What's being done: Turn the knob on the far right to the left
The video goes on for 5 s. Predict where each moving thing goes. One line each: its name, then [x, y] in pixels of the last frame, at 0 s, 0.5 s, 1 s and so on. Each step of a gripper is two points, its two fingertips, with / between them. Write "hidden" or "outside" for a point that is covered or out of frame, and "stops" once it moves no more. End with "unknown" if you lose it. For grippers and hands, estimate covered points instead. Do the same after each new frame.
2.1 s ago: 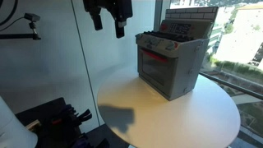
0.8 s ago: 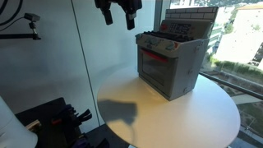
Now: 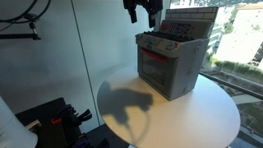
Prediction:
gripper: [151, 27]/[135, 23] [164, 32]/[149, 26] [170, 35]/[158, 28] [170, 37]/[159, 30] [173, 42]/[162, 35] [171, 46]/[163, 37] [171, 44]/[163, 35] [171, 45]/[164, 35] stops

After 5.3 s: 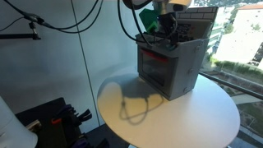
gripper: [173, 45]/[168, 38] [173, 46]/[171, 42] [173, 46]/[171, 42] [173, 45]/[171, 42] [174, 45]/[170, 43] [174, 45]/[170, 43] [173, 44]/[171, 43] [173, 43]/[171, 43] [173, 43]/[171, 43] [173, 44]/[170, 43] [177, 43]/[165, 41]

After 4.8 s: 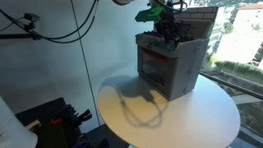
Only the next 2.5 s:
gripper: [177, 44]/[168, 43] [175, 42]/[161, 40] [164, 43]/[150, 40] [147, 40]/[135, 36] [139, 30]/[128, 27] [136, 22]/[125, 20]

